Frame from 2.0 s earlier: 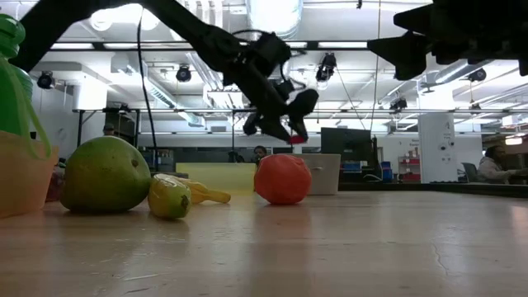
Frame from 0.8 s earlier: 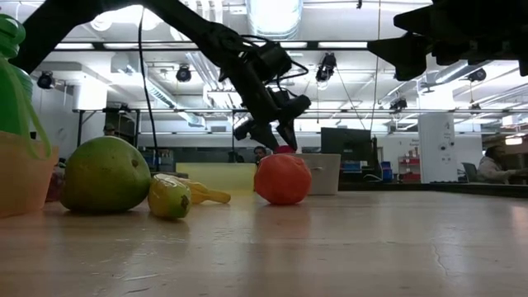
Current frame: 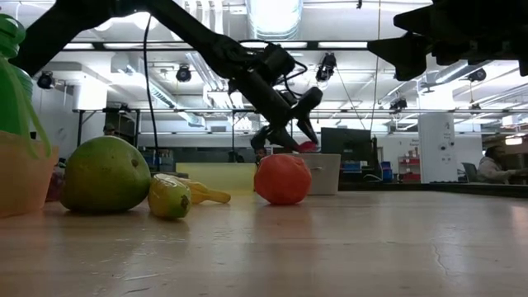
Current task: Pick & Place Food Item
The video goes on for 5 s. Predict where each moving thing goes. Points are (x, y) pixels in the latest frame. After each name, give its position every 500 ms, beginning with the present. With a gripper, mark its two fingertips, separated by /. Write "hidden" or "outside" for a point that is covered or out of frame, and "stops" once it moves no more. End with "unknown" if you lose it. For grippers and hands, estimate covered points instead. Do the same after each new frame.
small pink food item: (306, 148) (318, 148) (311, 155) (312, 163) hidden hidden hidden hidden hidden hidden hidden
robot's left gripper: (306, 151)/(319, 142) (315, 152)/(328, 142) (307, 159)/(321, 151) (306, 160)/(322, 151) (302, 155)/(327, 139) (255, 122)/(282, 112) (199, 128)/(231, 125) (161, 154)/(194, 159) (145, 172)/(164, 179) (153, 181)/(167, 189) (153, 169)/(166, 176)

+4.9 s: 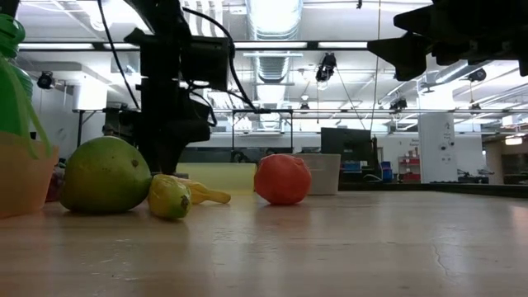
red strawberry: hidden hidden hidden hidden hidden hidden hidden hidden (169, 162) (207, 141) (261, 115)
robot's left gripper: (155, 171)/(168, 179) (143, 179)/(157, 187) (142, 186)/(156, 194) (144, 190)/(158, 197) (146, 192)/(156, 197) (148, 193)/(154, 196) (150, 194)/(152, 195) (151, 194)/(152, 194) (172, 175)/(172, 175) (228, 136)/(228, 136) (276, 96)/(276, 96)

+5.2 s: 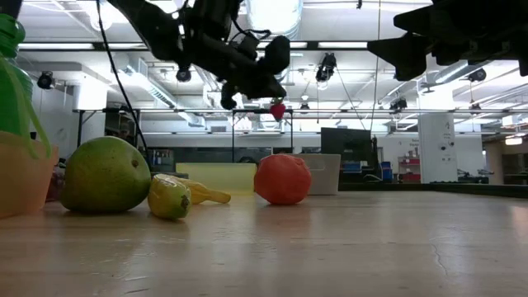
red strawberry: (277, 110) (294, 141) (290, 156) hidden hidden hidden hidden hidden hidden hidden hidden
robot's left gripper: (287, 93)/(287, 93) (302, 124)/(302, 124) (301, 139)/(301, 139) (300, 140)/(305, 137) (284, 144)/(297, 136) (269, 117)/(282, 106) (273, 109)/(292, 89) (279, 145)/(301, 130) (278, 161)/(301, 153) (277, 182)/(300, 178) (281, 181)/(297, 178)

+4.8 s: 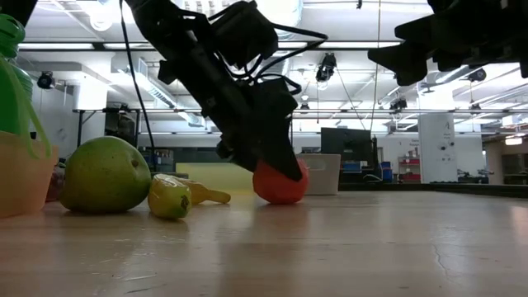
round red-orange fruit: (280, 179) (283, 177) (280, 116) (278, 113) (279, 121) (282, 136) (284, 148) hidden hidden hidden hidden
robot's left gripper: (278, 182)/(299, 178) (283, 178)/(299, 175) (278, 119)/(296, 110) (271, 111)/(289, 103) (281, 127)/(297, 120) (278, 147)/(295, 139) (278, 154)/(296, 143) (281, 152)/(299, 141) (278, 154)/(302, 139) (259, 131)/(285, 114) (211, 99)/(241, 85)

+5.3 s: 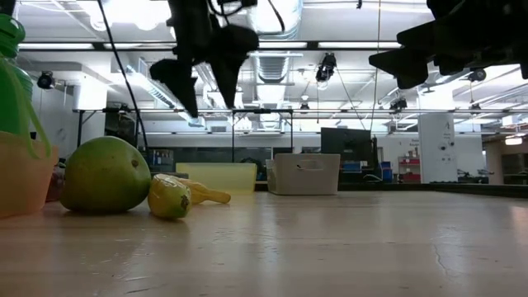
yellow banana: (182, 196) (182, 196) (181, 197) (181, 197) (202, 175) (252, 137) (296, 106) (311, 107) (316, 118) (316, 131) (316, 145)
green mango: (106, 176) (106, 176) (105, 176) (105, 176) (94, 176) stops
robot's left gripper: (195, 118)/(229, 109) (183, 173)/(218, 162) (173, 202)/(201, 192) (180, 202)/(192, 199) (196, 196)/(200, 194) (249, 148)/(255, 145) (290, 109)/(295, 105) (301, 101)/(303, 98) (315, 123)/(318, 119) (308, 134)/(311, 131) (304, 153)/(307, 150)

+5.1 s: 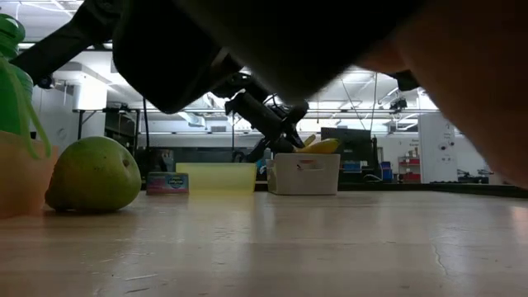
yellow banana: (316, 148) (316, 147) (317, 147) (315, 153) (311, 162) stops
robot's left gripper: (303, 154)/(307, 151) (301, 155)/(309, 148) (301, 153)/(315, 139) (299, 144)/(315, 130) (292, 150)/(309, 137) (285, 125)/(301, 109) (238, 84)/(255, 74) (167, 90)/(183, 85) (155, 92)/(163, 86) (136, 102)/(137, 97) (116, 128)/(102, 132)

